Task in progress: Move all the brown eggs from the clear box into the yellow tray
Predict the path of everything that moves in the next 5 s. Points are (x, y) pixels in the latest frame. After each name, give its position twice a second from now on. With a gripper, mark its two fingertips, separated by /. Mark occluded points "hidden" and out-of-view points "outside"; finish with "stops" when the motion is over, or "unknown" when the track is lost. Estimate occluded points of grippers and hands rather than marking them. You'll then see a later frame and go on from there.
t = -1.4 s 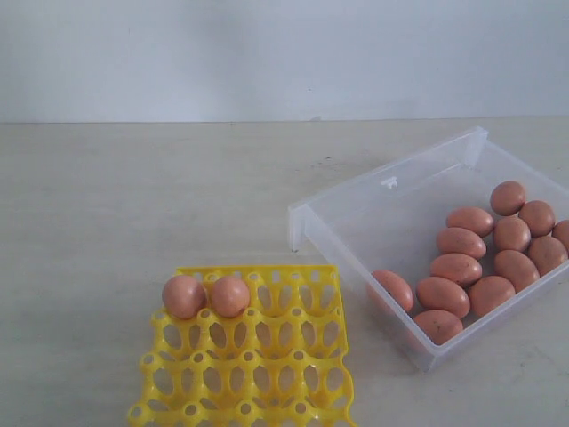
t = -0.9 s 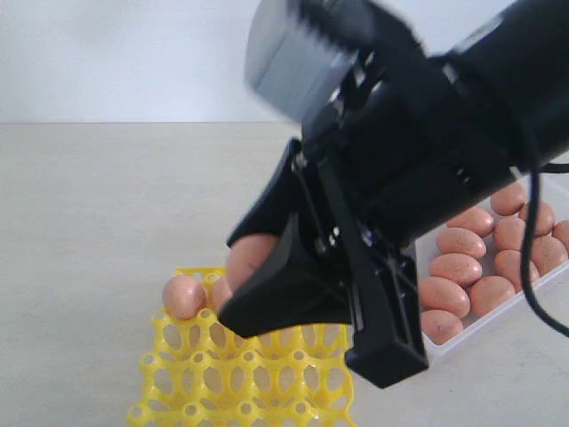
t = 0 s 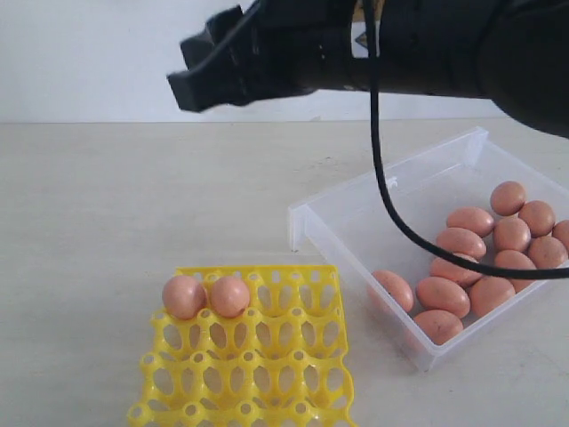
brown egg: hidden hidden hidden (218, 249) (248, 264) (266, 262) (268, 272) (269, 272) (273, 294) stops
robot's right gripper: (192, 54)/(235, 33) outside (172, 67)/(204, 86) (187, 226)/(211, 222) (222, 275)/(245, 258) (243, 270)/(266, 252) (243, 280)/(267, 264) (243, 279)/(267, 264) (240, 281)/(270, 262) (299, 127)/(305, 124) outside

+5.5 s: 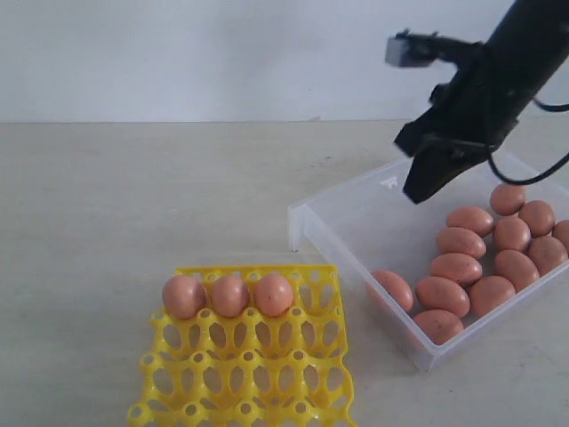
brown egg: (390, 291) (390, 291) (390, 291) (391, 292) (395, 294) (399, 294) (398, 275) (396, 255) (401, 215) (413, 121) (425, 28)
robot's right gripper: (411, 196)/(411, 196) (388, 247)/(416, 234) (370, 257)/(399, 247) (373, 273)/(402, 263) (371, 292)/(400, 284) (372, 294)/(395, 287) (369, 281)/(391, 274) (370, 250)/(391, 240) (354, 228)/(378, 220) (392, 131)/(424, 132) outside/(449, 7)

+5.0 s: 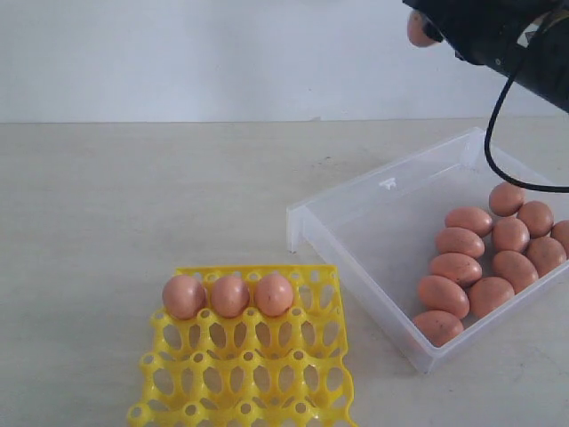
brown egg: (273, 294) (277, 294) (281, 294) stops
brown egg: (425, 28) (373, 101) (322, 175) (270, 249) (273, 233) (304, 244) (327, 274) (327, 284) (326, 287) (325, 291) (325, 294)
robot's right gripper: outside/(449, 7) (272, 131)/(302, 126) (237, 251)/(265, 239) (252, 250)/(279, 237) (245, 229)/(273, 216) (292, 274)/(320, 256) (305, 284)/(334, 268) (307, 281)/(335, 263) (304, 285)/(332, 265) (306, 283)/(334, 263) (300, 295)/(342, 262)

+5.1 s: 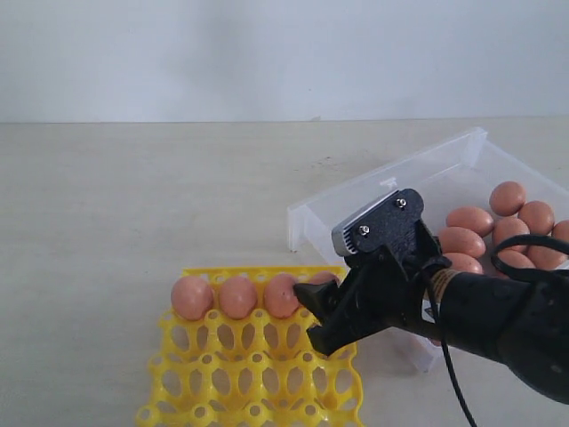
brown egg: (461, 243) (461, 243) (461, 243) (461, 243) (461, 243) (461, 243) (461, 243) (461, 243) (461, 245) (457, 244) (447, 207)
brown egg: (469, 222) (469, 222) (469, 222) (469, 222) (469, 222) (469, 222) (469, 222) (470, 221) (473, 220) (479, 213) (480, 209)
robot's right gripper: (300, 290)/(342, 257) (419, 44)/(453, 37) outside (471, 114)/(471, 114) (459, 189)/(459, 189) (466, 189)/(466, 189) (447, 207)/(472, 186) (440, 233)/(455, 209) (438, 253)/(453, 229) (440, 255)/(455, 238) (417, 206)/(439, 195)

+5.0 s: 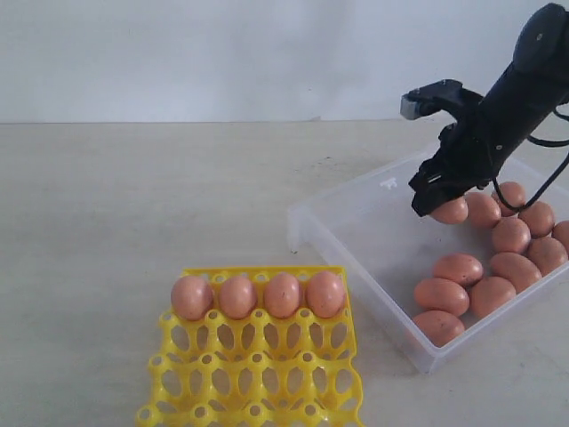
brown egg: (447, 208) (437, 190) (469, 99) (501, 119) (567, 27) hidden (349, 1) (175, 283) (134, 327) (149, 326) (159, 331)
robot's right gripper: (418, 211)/(440, 199) (373, 160)/(399, 164) (443, 102)/(478, 89) (476, 130)/(500, 89) (541, 31)/outside outside outside (94, 374)/(120, 330) (105, 332)/(135, 304) (125, 333)/(150, 300) (141, 352)/(161, 314)

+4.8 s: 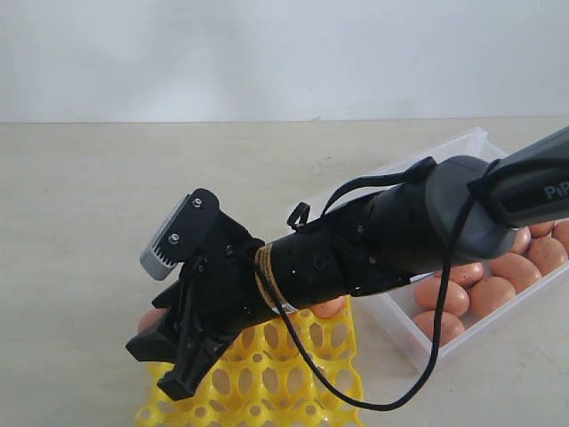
brown egg: (159, 331) hidden hidden hidden hidden (186, 340) stops
brown egg: hidden hidden hidden hidden hidden (480, 209) (480, 209) (480, 209) (480, 209) (479, 213) (479, 224)
robot's right gripper: (134, 349)/(155, 312) (146, 354)/(165, 317) (150, 354)/(166, 314) (149, 355)/(166, 314) (147, 352)/(165, 311) (162, 219)/(188, 181) (469, 56)/(469, 56) (539, 176)/(539, 176) (456, 183)/(484, 177) (449, 196)/(475, 188) (446, 212)/(472, 204)

